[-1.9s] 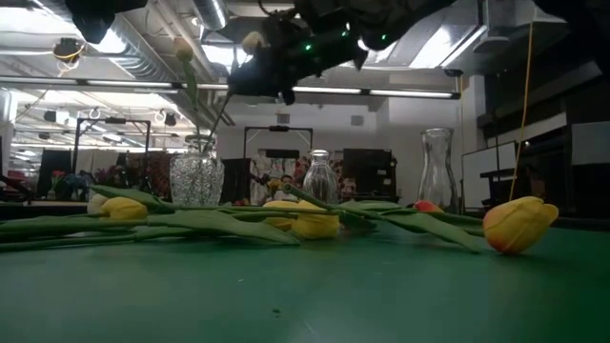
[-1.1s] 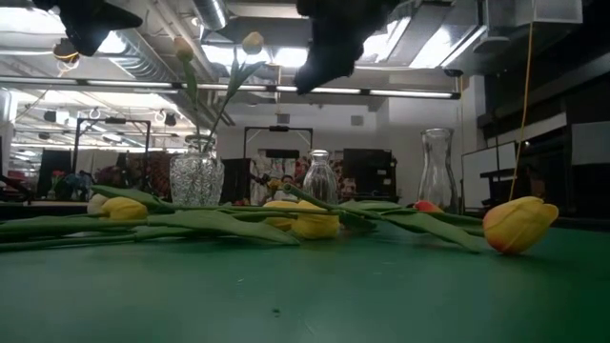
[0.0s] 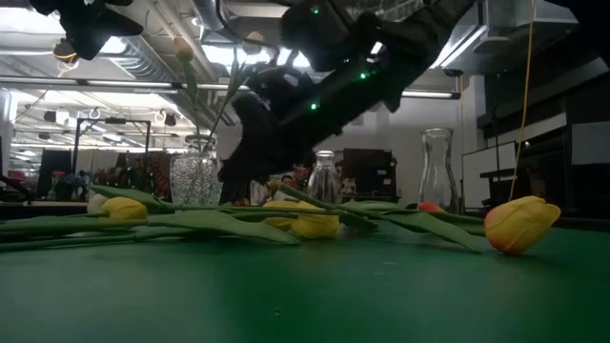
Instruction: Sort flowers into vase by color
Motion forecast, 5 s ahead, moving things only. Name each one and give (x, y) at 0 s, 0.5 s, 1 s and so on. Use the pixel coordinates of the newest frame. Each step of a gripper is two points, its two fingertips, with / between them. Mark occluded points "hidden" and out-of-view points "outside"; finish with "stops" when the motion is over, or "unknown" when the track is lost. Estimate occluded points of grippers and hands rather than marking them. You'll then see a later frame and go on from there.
white tulip: (172, 204) (172, 204) (172, 204) (172, 204) (172, 207) (194, 141) (208, 101) hidden hidden hidden (241, 11)
red-yellow tulip: (326, 206) (326, 206) (326, 206) (326, 206) (337, 207) (350, 209) (357, 218) (356, 232) stops
robot's left gripper: (141, 30)/(131, 4) (142, 30)/(133, 4) (143, 29)/(133, 3) (142, 29)/(133, 3) (142, 29)/(133, 3) (142, 29)/(133, 2) (131, 8)/outside outside outside outside outside
robot's right gripper: (223, 165)/(235, 168) (193, 164)/(207, 167) (189, 159)/(204, 161) (176, 204)/(193, 201) (193, 215)/(194, 215) (180, 149)/(181, 150) (201, 55)/(201, 55) outside outside outside outside

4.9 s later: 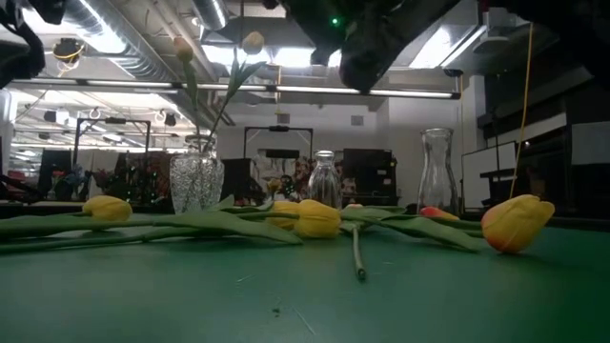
white tulip: (241, 11) (239, 11) (237, 11) (234, 11) (233, 11) (232, 11) (230, 12) (218, 16) (200, 23) (180, 38) (182, 46)
robot's left gripper: outside outside outside outside outside outside outside outside (204, 12)/(204, 12) (186, 50)/(186, 50) (191, 55)/(191, 55)

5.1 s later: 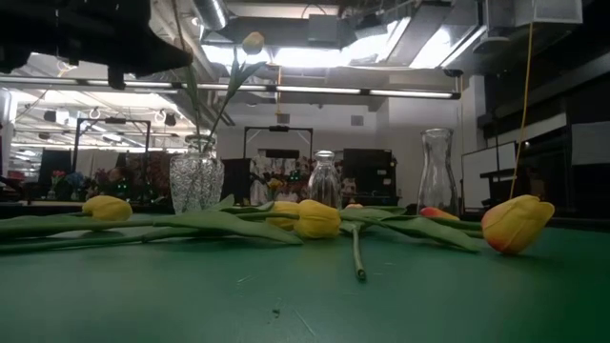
white tulip: (182, 48) (183, 59) (186, 67) (189, 75) (185, 82) (177, 89) (173, 91) stops
white tulip: (228, 100) (228, 100) (228, 100) (227, 98) (227, 97) (223, 93) (219, 90) stops
white tulip: (193, 103) (193, 103) (193, 103) (193, 103) (195, 104) (203, 106) stops
robot's left gripper: (191, 57)/(192, 57) (190, 79)/(190, 79) (192, 86)/(192, 86) (200, 101)/(200, 101) (199, 101)/(202, 98) (183, 114)/(192, 113) (176, 108)/(184, 105) (166, 111)/(175, 109) (164, 114)/(169, 106) (130, 101)/(120, 77) (127, 99)/(117, 76)
robot's right gripper: outside outside outside outside outside outside outside outside outside (346, 63)/(349, 72) (377, 162)/(385, 167)

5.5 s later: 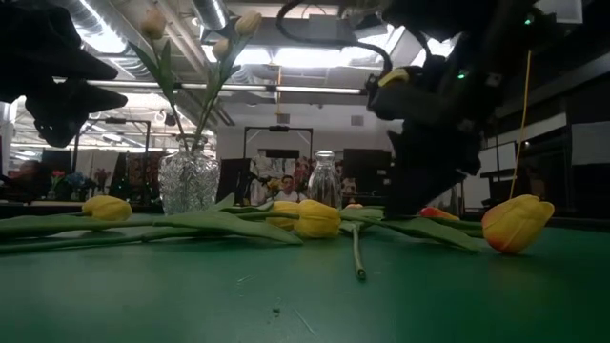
orange-yellow tulip: (437, 225) (447, 187) (458, 149) (443, 70) (419, 39) (404, 48) (398, 44) (399, 56) (400, 65) (391, 70) (379, 69)
robot's left gripper: (128, 100)/(118, 77) (129, 103)/(120, 81) (129, 104)/(120, 82) (128, 104)/(120, 82) (128, 104)/(119, 82) (128, 104)/(119, 82) (129, 110)/(122, 90) (131, 115)/(126, 96) stops
robot's right gripper: (389, 205)/(398, 208) (395, 225)/(398, 225) (416, 186)/(417, 186) (430, 54)/(431, 54) (409, 48)/(409, 48) (400, 43)/(400, 43) (397, 34)/(395, 33) (404, 50)/(402, 49) (406, 53)/(404, 52) (396, 56)/(394, 55) (381, 53)/(378, 52)

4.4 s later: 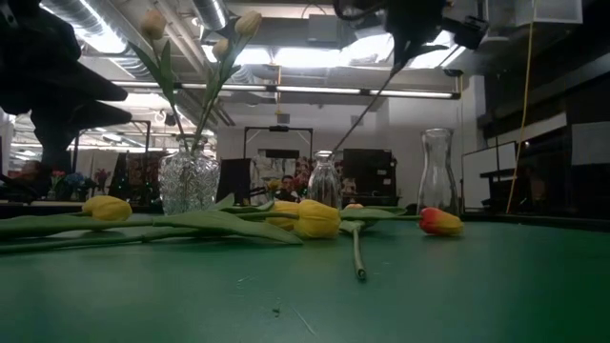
orange-yellow tulip: (394, 71) (380, 69) (372, 71) (364, 73) (357, 78) (351, 94) (347, 107) stops
robot's right gripper: (400, 58)/(398, 57) (385, 54)/(382, 52) (367, 56)/(365, 54) (367, 59)/(364, 58) (362, 64)/(360, 62) (365, 68)/(351, 62) (352, 63)/(335, 53) (315, 25)/(303, 9) outside (377, 48)/(364, 40) (388, 94)/(379, 87)

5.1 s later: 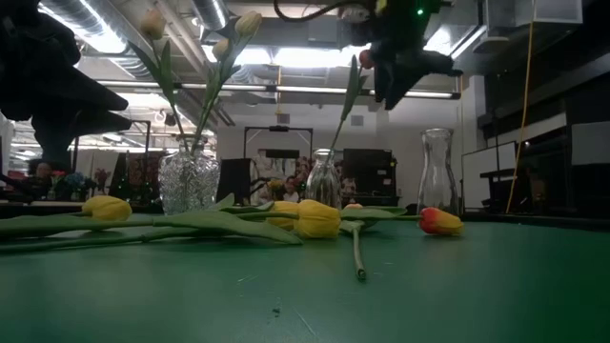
orange-yellow tulip: (347, 109) (340, 106) (333, 103) (348, 109) stops
red-yellow tulip: (369, 216) (369, 216) (369, 216) (369, 216) (369, 216) (369, 216) (369, 216) (369, 216) (369, 217) (369, 216) (369, 200)
robot's right gripper: (388, 99)/(379, 92) (337, 82)/(331, 72) (353, 73)/(346, 61) (384, 43)/(379, 35) (379, 40)/(374, 36) (415, 5)/(406, 25) (468, 92)/(454, 103) (378, 176)/(383, 176) (349, 201)/(357, 198) (349, 218)/(357, 215) (347, 205)/(349, 205)

